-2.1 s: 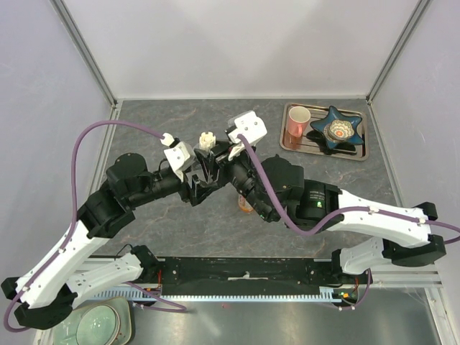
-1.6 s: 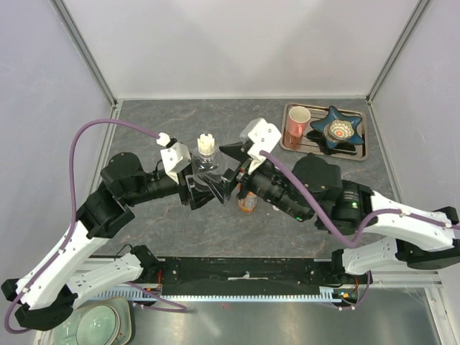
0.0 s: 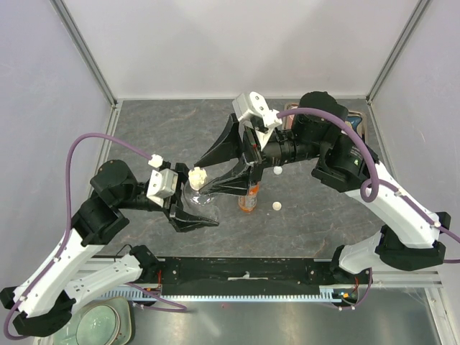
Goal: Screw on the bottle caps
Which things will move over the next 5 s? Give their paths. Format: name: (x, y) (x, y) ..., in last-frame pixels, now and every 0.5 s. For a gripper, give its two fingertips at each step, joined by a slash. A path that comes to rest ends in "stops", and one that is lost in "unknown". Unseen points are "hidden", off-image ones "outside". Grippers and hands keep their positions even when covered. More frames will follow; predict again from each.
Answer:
clear plastic bottle with cream cap: (201, 197) (204, 189) (205, 178) (202, 157) hidden (199, 176) (205, 210) (204, 214) (205, 208) (208, 171) (200, 152)
robot's left gripper: (221, 195)/(219, 222) (221, 195)/(219, 222) (219, 180)/(223, 204) (203, 160)/(216, 179) (195, 156)/(210, 172) (215, 173)/(222, 197) (225, 213)/(215, 238) (224, 215)/(214, 240) (225, 209)/(217, 235) (215, 168)/(223, 189) (194, 157)/(209, 172)
robot's right gripper: (200, 189)/(195, 165) (195, 183)/(193, 172) (201, 166)/(202, 155) (192, 142)/(201, 136) (185, 136)/(212, 130) (218, 181)/(230, 143) (203, 204)/(194, 166) (202, 209)/(192, 183) (198, 195)/(195, 186) (203, 152)/(206, 143) (193, 130)/(203, 128)

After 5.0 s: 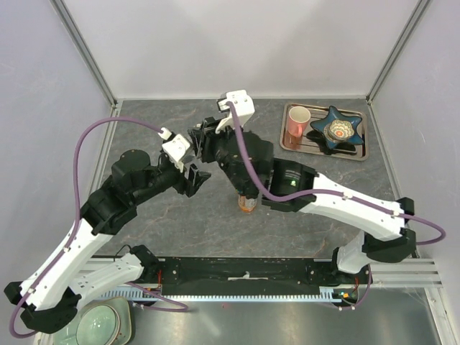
clear plastic bottle with cream cap: (200, 151) (200, 164) (200, 181) (199, 203) (201, 212) (205, 190) (204, 159) (201, 157) (203, 181) (202, 215) (202, 214)
robot's left gripper: (194, 157)/(209, 172) (197, 149)/(211, 167) (225, 200)/(219, 225) (222, 219)/(208, 244) (222, 217)/(209, 242) (223, 186)/(223, 211) (204, 162)/(216, 180) (203, 161)/(215, 179) (221, 188)/(220, 213) (222, 215)/(211, 240) (222, 213)/(211, 239)
robot's right gripper: (193, 130)/(203, 128) (189, 147)/(219, 131) (218, 193)/(217, 149) (201, 208)/(189, 178) (195, 205)/(190, 194) (203, 174)/(204, 162) (197, 139)/(207, 134) (189, 134)/(218, 125) (221, 181)/(224, 142) (207, 203)/(195, 175) (205, 205)/(195, 186)

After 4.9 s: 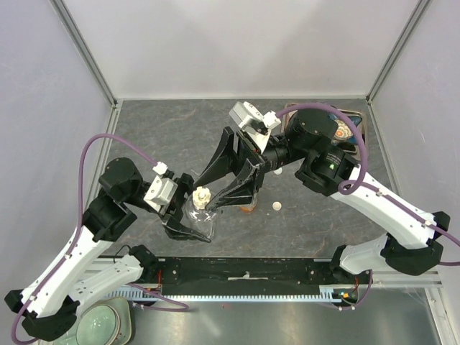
clear plastic bottle with cream cap: (201, 214) (204, 208) (206, 180) (199, 155) (197, 157) (199, 193) (197, 215) (194, 219) (195, 212) (199, 171) (196, 159)
robot's left gripper: (222, 214)/(211, 240) (223, 207)/(215, 233) (219, 177)/(223, 200) (196, 160)/(210, 175) (197, 162)/(210, 178) (220, 194)/(217, 220) (219, 216)/(207, 241) (217, 220)/(204, 245) (218, 212)/(208, 238) (208, 168)/(218, 187) (200, 160)/(212, 178)
robot's right gripper: (206, 205)/(195, 185) (202, 196)/(196, 185) (201, 165)/(202, 154) (194, 136)/(203, 132) (197, 139)/(213, 135) (213, 174)/(228, 141) (194, 234)/(188, 193) (183, 223)/(178, 200) (182, 205)/(181, 191) (196, 146)/(206, 140) (193, 150)/(222, 136)

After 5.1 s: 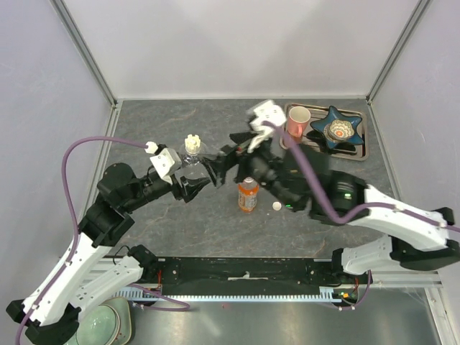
clear plastic bottle with cream cap: (195, 159) (199, 183) (198, 215) (199, 212) (200, 208) (201, 188) (195, 164) (195, 169) (197, 197) (195, 220) (193, 223)
robot's left gripper: (200, 158)/(212, 177) (221, 201)/(216, 226) (219, 216)/(208, 241) (220, 210)/(211, 235) (221, 206)/(214, 231) (217, 183)/(220, 206) (202, 165)/(213, 183) (201, 166)/(212, 183) (220, 201)/(215, 226) (218, 226)/(203, 249) (217, 228)/(201, 251)
robot's right gripper: (201, 153)/(230, 134) (214, 199)/(219, 154) (204, 200)/(200, 165) (202, 199)/(198, 175) (199, 193)/(198, 181) (199, 174)/(200, 163) (188, 154)/(195, 147) (189, 155)/(200, 152) (210, 182)/(228, 153) (192, 224)/(194, 186) (190, 215)/(186, 189)

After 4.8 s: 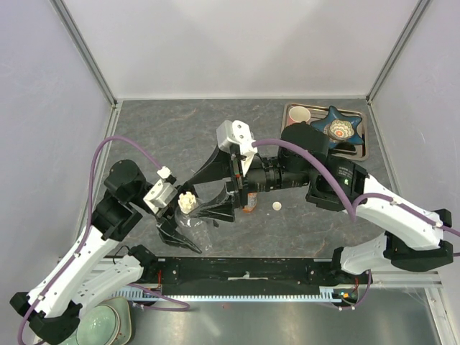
clear plastic bottle with cream cap: (193, 222) (192, 224) (194, 217) (199, 197) (199, 188) (196, 205) (195, 208) (194, 208) (196, 197) (198, 189) (196, 191)
robot's left gripper: (217, 227)/(202, 250) (216, 229)/(200, 252) (216, 227)/(202, 251) (218, 191)/(219, 214) (216, 187)/(218, 210) (218, 207)/(213, 232) (218, 210)/(211, 235) (218, 209)/(211, 234) (217, 202)/(214, 226) (213, 191)/(216, 213) (213, 190)/(216, 213)
robot's right gripper: (190, 212)/(188, 182) (185, 211)/(182, 189) (184, 205)/(183, 199) (203, 173)/(205, 167) (207, 174)/(215, 159) (201, 198)/(201, 165) (191, 204)/(189, 177) (184, 199)/(183, 186) (185, 191)/(186, 179) (194, 175)/(198, 165) (190, 178)/(198, 153)

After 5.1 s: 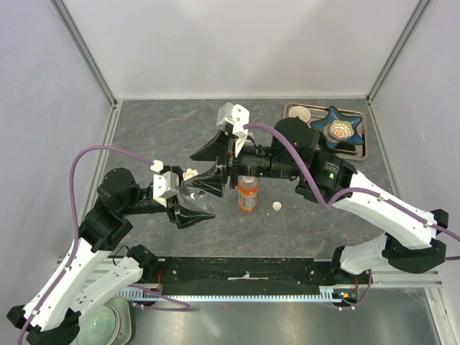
clear plastic bottle with cream cap: (195, 192) (196, 188) (196, 177) (193, 171) (191, 182) (184, 182) (177, 181) (172, 172) (164, 159) (165, 155) (163, 158)
robot's left gripper: (213, 191)/(215, 215) (213, 191)/(215, 214) (207, 175)/(215, 195) (202, 171)/(212, 191) (209, 181)/(214, 203) (210, 186)/(214, 208) (193, 179)/(204, 209) (130, 167)/(160, 182) (72, 171)/(109, 178) (78, 169)/(114, 176) (79, 168)/(116, 175)
robot's right gripper: (186, 179)/(192, 155) (185, 173)/(186, 168) (184, 158)/(190, 151) (180, 164)/(202, 142) (179, 184)/(192, 157) (178, 178)/(182, 167) (168, 172)/(173, 160) (159, 151)/(165, 142) (140, 139)/(147, 133) (146, 136)/(153, 131) (148, 145)/(155, 140)

